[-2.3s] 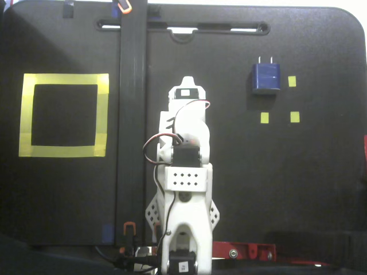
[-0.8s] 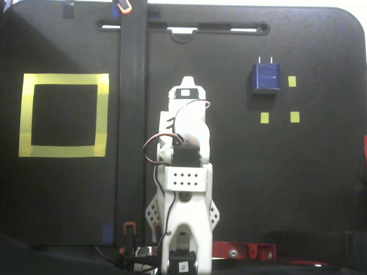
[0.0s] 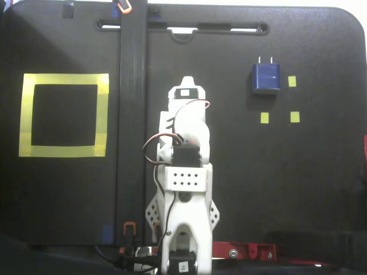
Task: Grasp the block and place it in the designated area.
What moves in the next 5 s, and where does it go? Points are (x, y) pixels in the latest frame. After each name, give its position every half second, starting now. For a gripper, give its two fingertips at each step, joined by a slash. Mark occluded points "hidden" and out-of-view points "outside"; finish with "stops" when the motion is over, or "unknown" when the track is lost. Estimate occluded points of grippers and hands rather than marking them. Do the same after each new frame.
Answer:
gripper: (188, 79)/(188, 79) (190, 51)/(190, 51) (192, 22)/(192, 22) (197, 19)/(197, 19) (244, 34)/(244, 34) (276, 48)/(276, 48) (284, 35)/(284, 35) (294, 21)/(294, 21) (295, 34)/(295, 34) (282, 63)/(282, 63) (282, 65)/(282, 65)

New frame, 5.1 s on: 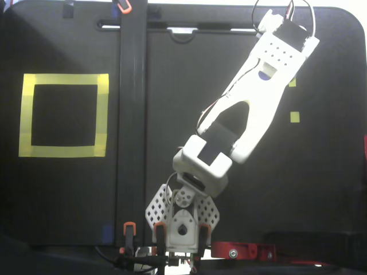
blue plug adapter: (266, 78) (266, 78) (266, 78) (266, 78) hidden hidden hidden hidden (267, 74) hidden (257, 62)
gripper: (282, 65)/(282, 65) (286, 60)/(286, 60) (282, 60)/(282, 60) (282, 61)/(241, 64) (287, 70)/(244, 70) (288, 76)/(248, 75) (287, 78)/(247, 77) (285, 78)/(259, 78) (283, 80)/(257, 80) (280, 71)/(253, 71) (274, 66)/(244, 66)

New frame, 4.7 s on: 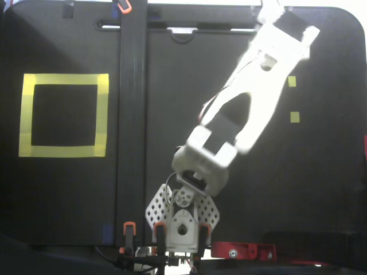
blue plug adapter: hidden (257, 62) (221, 49) (152, 61) (94, 74) (77, 91) (68, 103) (69, 107) stops
gripper: (278, 67)/(249, 67) (272, 67)/(243, 67) (230, 48)/(201, 47) (162, 45)/(133, 44) (110, 71)/(80, 70) (84, 96)/(55, 98) (83, 97)/(54, 98) (86, 106)/(60, 107) (84, 109)/(58, 110) (85, 109)/(39, 113) (85, 105)/(35, 109)

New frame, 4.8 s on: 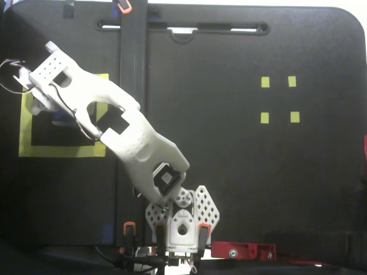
gripper: (86, 109)/(38, 113) (83, 95)/(29, 98) (86, 92)/(30, 95) (87, 93)/(74, 94) (85, 91)/(85, 91) (86, 87)/(86, 87) (91, 84)/(91, 84) (142, 50)/(142, 50) (193, 42)/(193, 41) (198, 17)/(198, 17) (200, 15)/(200, 15)

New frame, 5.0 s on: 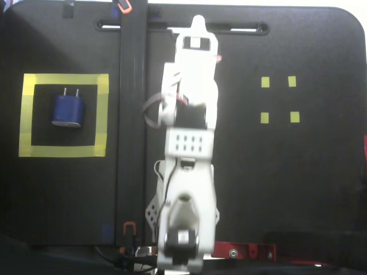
gripper: (200, 15)/(200, 15) (195, 28)/(195, 28) (193, 45)/(193, 45) (187, 79)/(187, 79) stops

